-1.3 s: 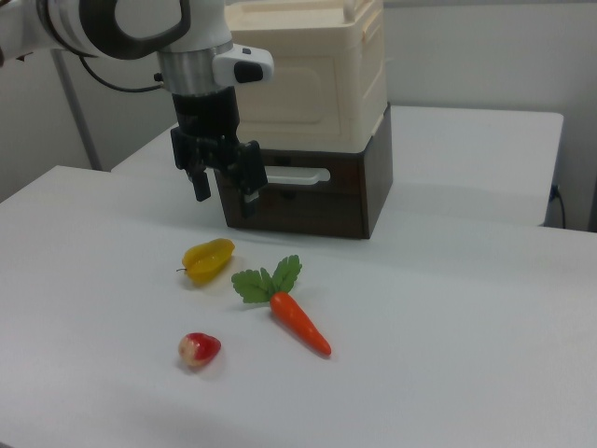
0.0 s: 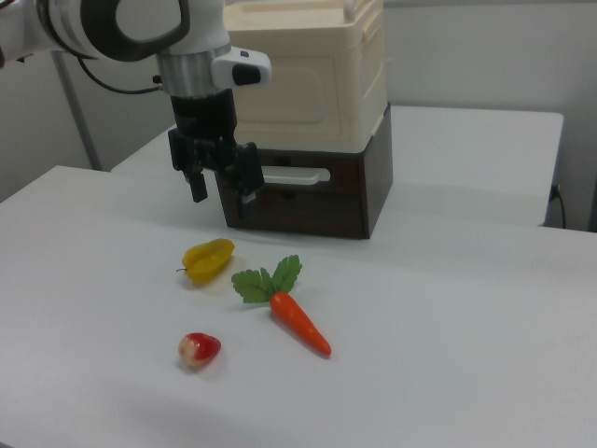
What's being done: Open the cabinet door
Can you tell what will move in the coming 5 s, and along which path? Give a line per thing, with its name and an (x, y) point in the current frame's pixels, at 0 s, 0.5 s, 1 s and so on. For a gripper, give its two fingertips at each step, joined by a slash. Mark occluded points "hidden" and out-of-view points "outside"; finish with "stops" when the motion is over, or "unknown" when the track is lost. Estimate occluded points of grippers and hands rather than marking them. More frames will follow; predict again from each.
gripper: (245, 215)/(204, 200) (256, 201)/(215, 183) (233, 186)/(192, 172) (242, 151)/(204, 140) (251, 116)/(215, 106) (232, 108)/(203, 103) (226, 92)/(207, 90) (223, 87)/(216, 87) (222, 89)/(216, 89) (215, 97)/(210, 97) (207, 116)/(202, 115)

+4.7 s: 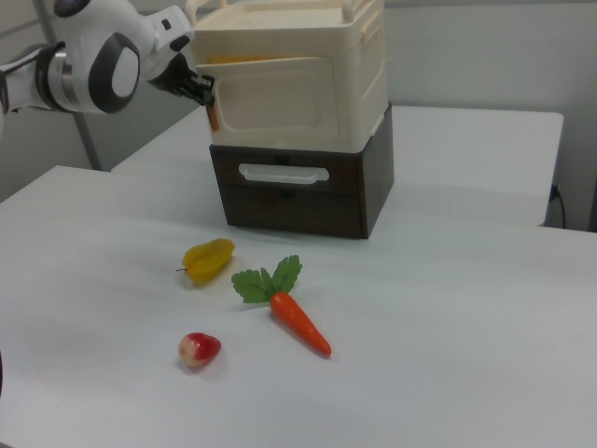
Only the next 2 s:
cream cabinet door with orange handle: (269, 101) (272, 106) (274, 111) (278, 113) (281, 115)
gripper: (212, 102)/(206, 101) (206, 153)/(201, 152) (230, 213)/(199, 202) (244, 212)/(208, 200) (248, 211)/(212, 199)

